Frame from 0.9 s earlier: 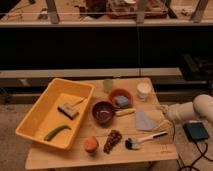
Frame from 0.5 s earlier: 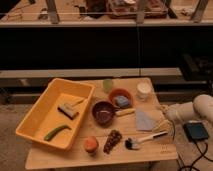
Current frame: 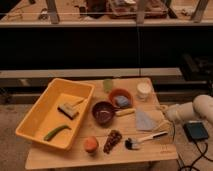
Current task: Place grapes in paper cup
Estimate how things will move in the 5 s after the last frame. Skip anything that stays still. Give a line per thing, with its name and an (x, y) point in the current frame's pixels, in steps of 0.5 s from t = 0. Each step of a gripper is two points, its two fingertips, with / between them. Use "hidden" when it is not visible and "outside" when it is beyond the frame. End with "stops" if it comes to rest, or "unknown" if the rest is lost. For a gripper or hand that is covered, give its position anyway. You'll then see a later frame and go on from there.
robot's right gripper: (152, 128)/(155, 109) (152, 128)/(155, 109) (152, 128)/(155, 109) (149, 133)/(149, 112) (135, 147)/(130, 123) (134, 147)/(129, 124) (124, 148)/(119, 124) (122, 147)/(117, 124) (120, 146)/(116, 123) (117, 144)/(114, 126) (116, 139)/(114, 132)

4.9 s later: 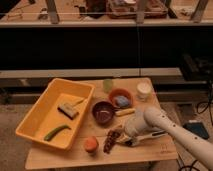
bunch of purple grapes: (111, 140) (113, 139) (125, 133) (139, 129) (139, 128) (152, 115) (164, 102) (167, 92) (164, 84) (160, 78) (156, 78)
robot's right gripper: (115, 139)/(114, 132) (117, 137)/(116, 130) (128, 131)/(127, 123) (142, 127)/(142, 120) (143, 126)/(143, 119) (168, 112)/(169, 106) (177, 102)/(178, 96) (168, 92)/(169, 86) (167, 85)/(168, 80) (164, 77)/(166, 72) (160, 77)/(161, 72)

